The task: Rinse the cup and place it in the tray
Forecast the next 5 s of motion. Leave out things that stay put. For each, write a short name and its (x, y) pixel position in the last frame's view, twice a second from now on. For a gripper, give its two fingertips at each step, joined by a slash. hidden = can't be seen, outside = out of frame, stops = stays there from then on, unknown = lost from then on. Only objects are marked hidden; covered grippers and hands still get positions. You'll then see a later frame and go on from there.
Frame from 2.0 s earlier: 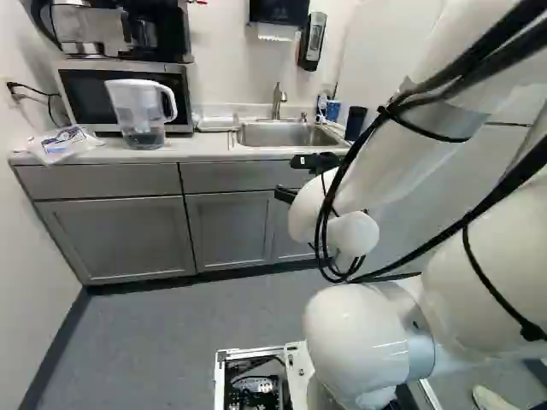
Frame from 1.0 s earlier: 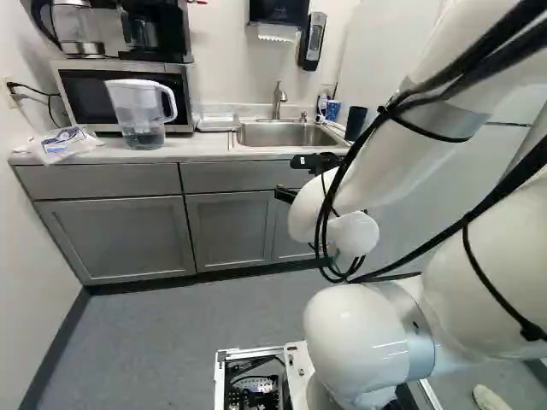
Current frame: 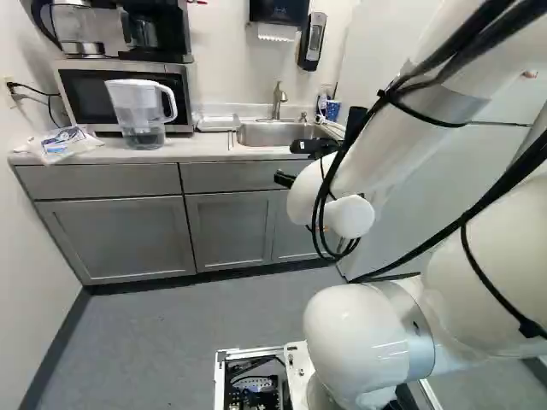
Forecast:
black robot gripper: (276, 176)/(315, 175) (275, 164)/(315, 163) (275, 152)/(315, 151) (275, 142)/(315, 141) (275, 135)/(316, 134) (275, 128)/(316, 127) (275, 120)/(316, 119) (275, 112)/(317, 111) (275, 103)/(317, 103) (276, 96)/(317, 96) (276, 89)/(318, 89)

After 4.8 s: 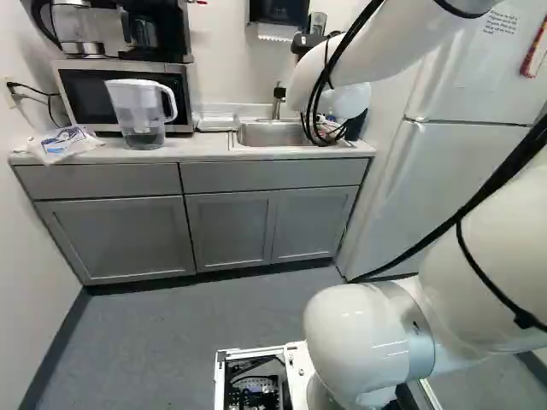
metal faucet handle: (278, 87) (278, 87) (278, 87) (278, 87) (278, 87) (278, 87) (279, 88) (280, 88) (276, 88) (263, 89) (259, 90)
black robot gripper: (276, 92)/(318, 92) (277, 83)/(319, 84) (277, 78)/(320, 79) stops

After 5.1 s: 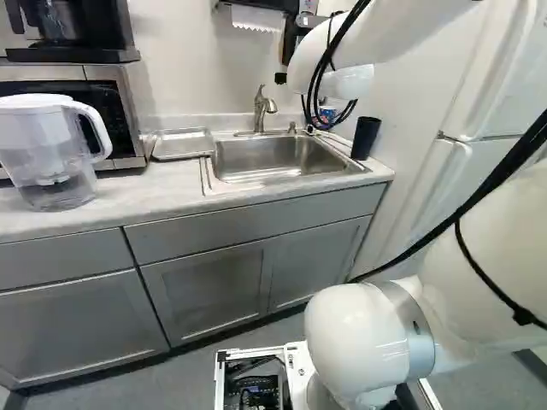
black robot gripper: (277, 78)/(320, 79) (277, 78)/(320, 79) (277, 78)/(320, 79) (276, 78)/(318, 79) (274, 79)/(314, 79) (273, 81)/(310, 82) (272, 84)/(306, 84) (270, 86)/(303, 86) (267, 88)/(297, 88) (262, 89)/(291, 89) (262, 88)/(291, 88)

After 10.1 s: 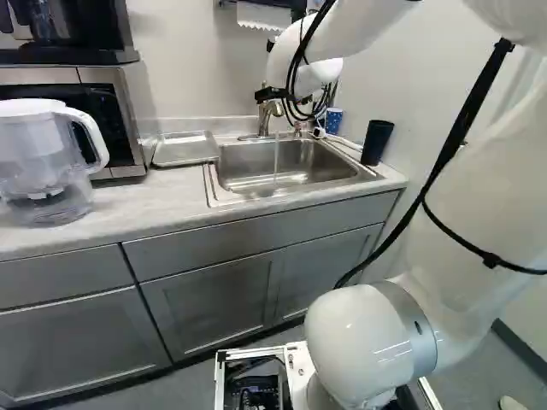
black robot gripper: (256, 97)/(293, 97) (258, 108)/(297, 107) (259, 119)/(299, 118) (261, 130)/(301, 128) (263, 141)/(303, 139) (265, 148)/(304, 146) (265, 150)/(305, 148) (266, 151)/(306, 148) (268, 150)/(309, 148) (273, 145)/(313, 147) (277, 140)/(317, 145)

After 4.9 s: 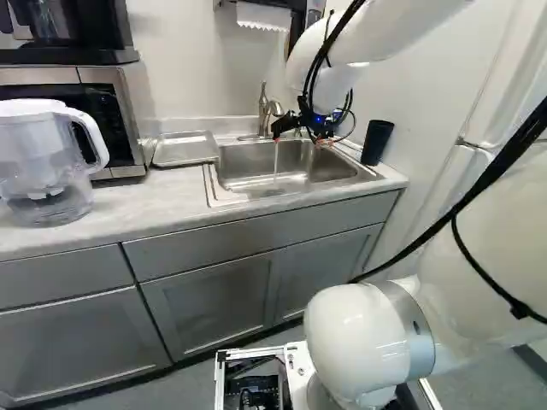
black robot gripper: (276, 142)/(316, 145) (279, 134)/(318, 142) (283, 126)/(318, 138) (284, 120)/(318, 133) (286, 114)/(319, 128) (292, 108)/(325, 123) (303, 105)/(335, 121) (310, 100)/(342, 116) (315, 96)/(346, 113) (321, 94)/(349, 113) (327, 95)/(352, 115)

